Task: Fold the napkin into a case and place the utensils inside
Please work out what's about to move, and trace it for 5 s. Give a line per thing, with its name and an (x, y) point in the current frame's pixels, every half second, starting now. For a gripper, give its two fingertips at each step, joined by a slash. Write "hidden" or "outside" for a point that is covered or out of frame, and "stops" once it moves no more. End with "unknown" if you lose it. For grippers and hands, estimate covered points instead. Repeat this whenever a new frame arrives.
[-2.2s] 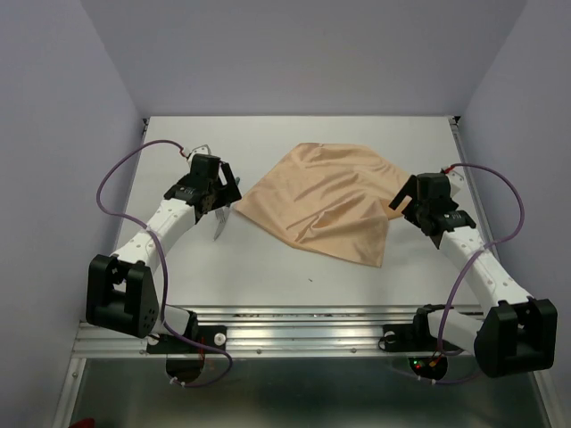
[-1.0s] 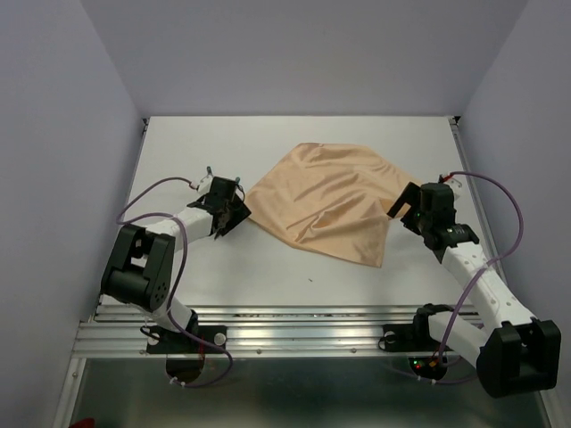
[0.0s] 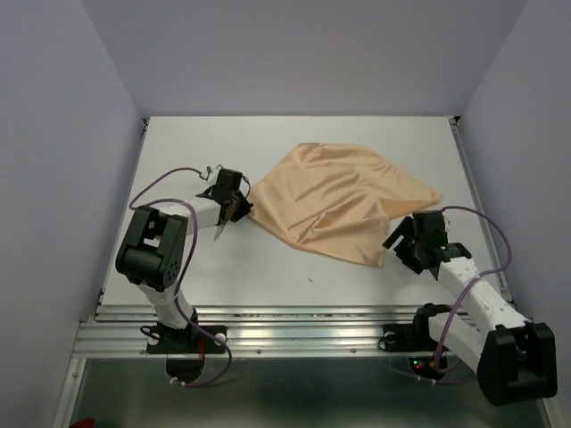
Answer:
robot's right gripper: (384, 244)/(402, 260) (375, 251)/(386, 263) (375, 258)/(375, 258) (388, 255)/(388, 256) (376, 260)/(387, 267) (382, 263)/(382, 263) (386, 256)/(386, 257) (374, 262)/(387, 270) (376, 262)/(382, 266) (384, 265)/(384, 265) (380, 262)/(392, 271)

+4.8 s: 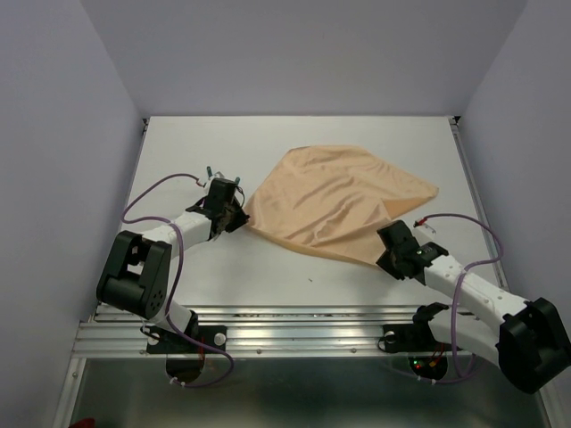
peach cloth napkin: (328, 203) (328, 203) (328, 200) (332, 170) (327, 154) (325, 193) (321, 222) (324, 206) (325, 196) (324, 211) (324, 217)
robot's left gripper: (246, 220)/(246, 220) (245, 220)/(245, 220) (245, 215)/(245, 215) (237, 124)/(237, 124) (206, 87)/(206, 87) (204, 112)/(204, 112) (251, 146)/(251, 146) (258, 143)/(258, 143) (262, 124)/(262, 124) (257, 163)/(257, 163) (263, 204)/(263, 204)
robot's right gripper: (382, 263)/(388, 267) (381, 263)/(391, 271) (388, 244)/(388, 244) (426, 146)/(426, 146) (483, 105)/(483, 105) (492, 114)/(492, 114) (420, 145)/(420, 145) (407, 142)/(407, 142) (403, 128)/(403, 128) (406, 171)/(406, 171) (401, 218)/(401, 218)

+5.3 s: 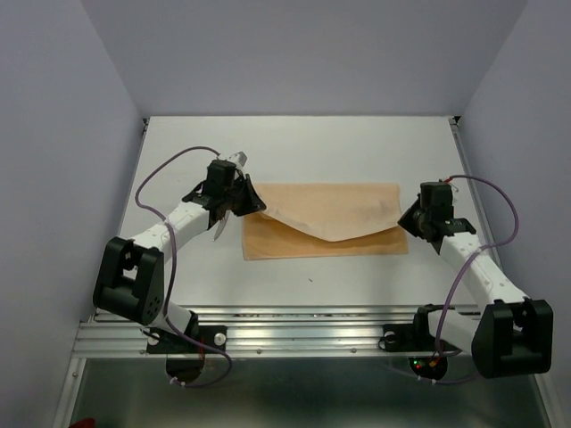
peach cloth napkin: (324, 221) (322, 210) (322, 202) (322, 208) (323, 214) (323, 219) (323, 220) stops
robot's left gripper: (264, 206)/(264, 206) (264, 148)/(264, 148) (262, 137)/(262, 137) (261, 163)/(261, 163) (268, 194)/(268, 194) (268, 201)/(268, 201) (262, 201)/(262, 201) (268, 220)/(268, 220) (270, 217)/(270, 217) (266, 218)/(266, 218) (262, 227)/(262, 227)
robot's right gripper: (402, 221)/(402, 221) (405, 150)/(405, 150) (396, 140)/(396, 140) (400, 164)/(400, 164) (400, 209)/(400, 209) (400, 215)/(400, 215) (402, 211)/(402, 211) (404, 221)/(404, 221) (407, 222)/(407, 222) (406, 225)/(406, 225) (403, 229)/(404, 229)

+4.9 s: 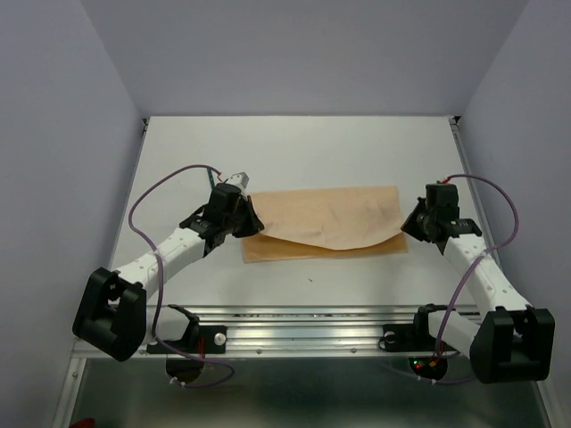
peach cloth napkin: (324, 224) (324, 225) (322, 226) (322, 226) (322, 225) (322, 226) (321, 227) (321, 230) (321, 242) stops
robot's left gripper: (262, 226)/(262, 226) (248, 230)/(270, 225) (267, 208)/(267, 208) (269, 199)/(269, 199) (267, 201)/(267, 201) (262, 205)/(262, 205) (262, 203)/(262, 203) (263, 206)/(263, 206) (261, 195)/(261, 195) (253, 211)/(253, 211) (246, 208)/(246, 208)
robot's right gripper: (404, 227)/(404, 227) (397, 224)/(412, 234) (394, 213)/(394, 213) (387, 187)/(387, 187) (388, 183)/(388, 183) (403, 180)/(403, 180) (396, 195)/(396, 195) (397, 203)/(397, 203) (394, 199)/(394, 199) (339, 213)/(339, 213) (341, 210)/(341, 210)

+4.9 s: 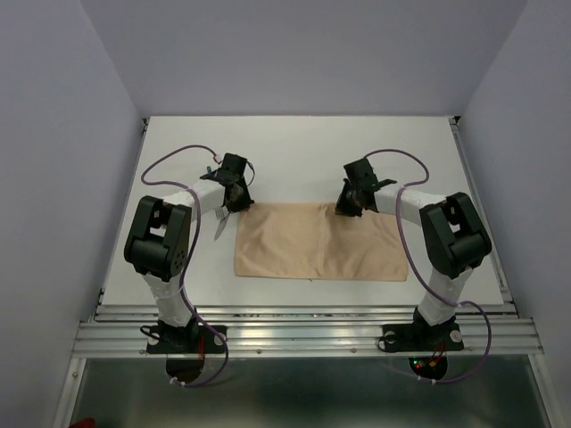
robot's left gripper: (247, 208)/(247, 208) (245, 209)/(245, 209) (276, 199)/(276, 199) (317, 204)/(317, 204) (327, 209)/(327, 209) (328, 208)/(328, 208) (328, 208)/(328, 208) (328, 208)/(328, 208) (321, 204)/(321, 204) (278, 206)/(278, 206) (267, 227)/(267, 227)
robot's right gripper: (338, 211)/(338, 211) (371, 210)/(371, 210) (388, 206)/(388, 206) (404, 210)/(404, 210) (403, 215)/(414, 222) (400, 226)/(412, 232) (398, 231)/(406, 235) (403, 233)/(403, 233) (405, 226)/(405, 226) (404, 224)/(404, 224) (398, 219)/(398, 219)

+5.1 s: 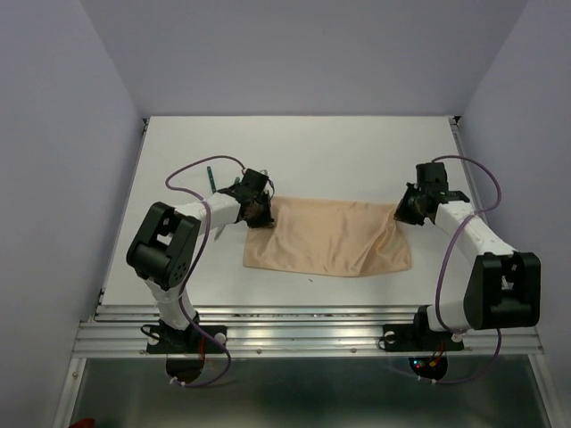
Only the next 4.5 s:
peach cloth napkin: (327, 236) (332, 236) (325, 237) (318, 237) (311, 238) (306, 238) (305, 239) (318, 238) (339, 234) (333, 234)
robot's left gripper: (271, 226)/(271, 226) (289, 225)/(289, 225) (278, 222)/(278, 222) (275, 238)/(275, 238) (279, 239)/(279, 239) (263, 238)/(263, 238) (262, 239)/(262, 239) (289, 239)/(289, 239) (302, 239)/(302, 239) (294, 232)/(294, 232)
robot's right gripper: (394, 217)/(394, 217) (363, 208)/(363, 208) (343, 214)/(343, 214) (331, 216)/(331, 216) (317, 214)/(317, 214) (301, 216)/(301, 216) (302, 213)/(302, 213) (336, 200)/(336, 200) (343, 186)/(343, 186) (335, 199)/(335, 199)

